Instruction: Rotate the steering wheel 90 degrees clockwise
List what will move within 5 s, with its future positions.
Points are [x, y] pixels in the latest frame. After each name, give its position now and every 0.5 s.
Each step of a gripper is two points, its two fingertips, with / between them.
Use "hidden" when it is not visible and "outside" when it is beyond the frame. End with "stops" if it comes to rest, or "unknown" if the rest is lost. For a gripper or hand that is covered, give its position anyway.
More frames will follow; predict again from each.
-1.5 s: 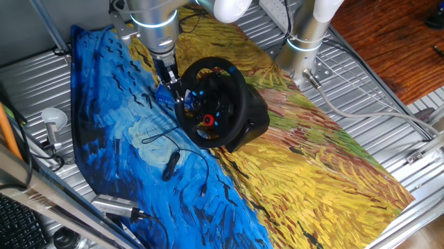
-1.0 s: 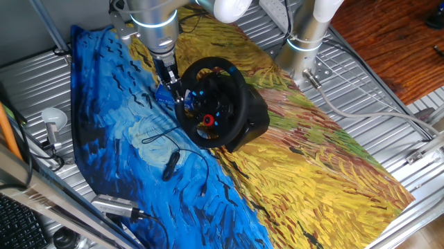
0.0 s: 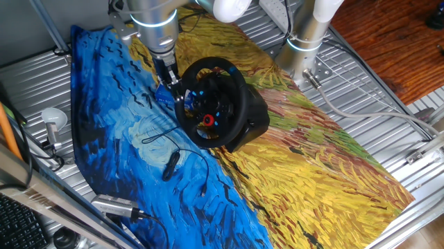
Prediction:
gripper: [178, 100]/[165, 81] [176, 96]/[167, 89] [170, 93]/[170, 93] [167, 93]/[167, 93] [172, 90]/[172, 90] [178, 86]/[178, 86] [199, 83]/[199, 83] [197, 83]/[197, 83] [192, 85]/[192, 85] stops

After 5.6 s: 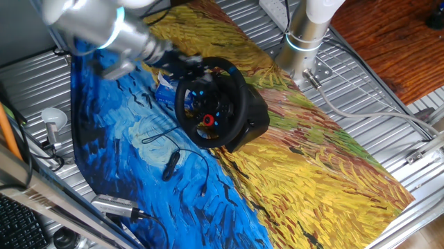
gripper: [206, 79]/[205, 79] [219, 74]/[213, 77] [229, 67]/[215, 76] [237, 67]/[223, 78] [240, 68]/[226, 79] [239, 70]/[229, 78] [237, 70]/[228, 78] [237, 72]/[230, 77] stops

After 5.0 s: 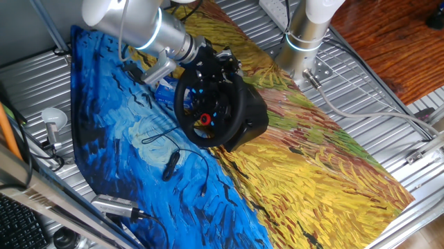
gripper: [239, 74]/[232, 78] [240, 75]/[233, 79] [241, 77]/[234, 81] [243, 79]/[236, 83] [244, 81]/[237, 85] [247, 84]/[240, 87] [249, 86]/[242, 88] [250, 88]/[242, 90] [250, 90]/[243, 92] [250, 91]/[243, 92] [249, 94]/[242, 95]

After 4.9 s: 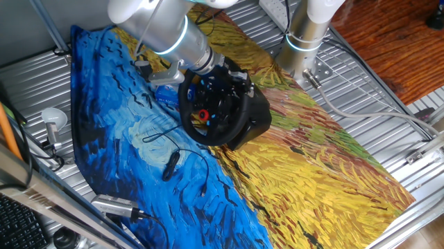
black steering wheel: [215, 101] [214, 102] [214, 102] [213, 103] [213, 103] [212, 103] [212, 104] [210, 104] [209, 105] stops
gripper: [249, 93]/[242, 94] [248, 95]/[241, 96] [248, 98]/[241, 98] [247, 101]/[240, 101] [246, 103]/[239, 103] [245, 107]/[238, 106] [244, 110]/[237, 109] [243, 112]/[236, 111] [241, 115]/[235, 114] [239, 119]/[232, 118] [239, 121]/[232, 119]

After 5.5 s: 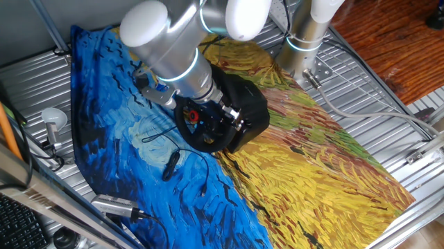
gripper: [237, 125]/[231, 123] [235, 130]/[229, 126] [234, 134]/[228, 130] [232, 137]/[226, 133] [231, 141]/[225, 135] [230, 143]/[225, 138] [229, 145]/[224, 139] [229, 145]/[224, 139] [231, 149]/[222, 138] stops

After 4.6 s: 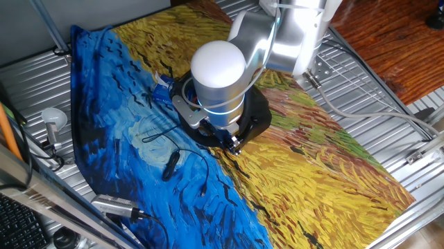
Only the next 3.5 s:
gripper: [231, 148]/[222, 138] [231, 148]/[222, 138] [231, 148]/[222, 138] [231, 148]/[222, 138] [232, 149]/[219, 136] [235, 145]/[221, 132] [238, 139]/[226, 127] [234, 131]/[234, 131]

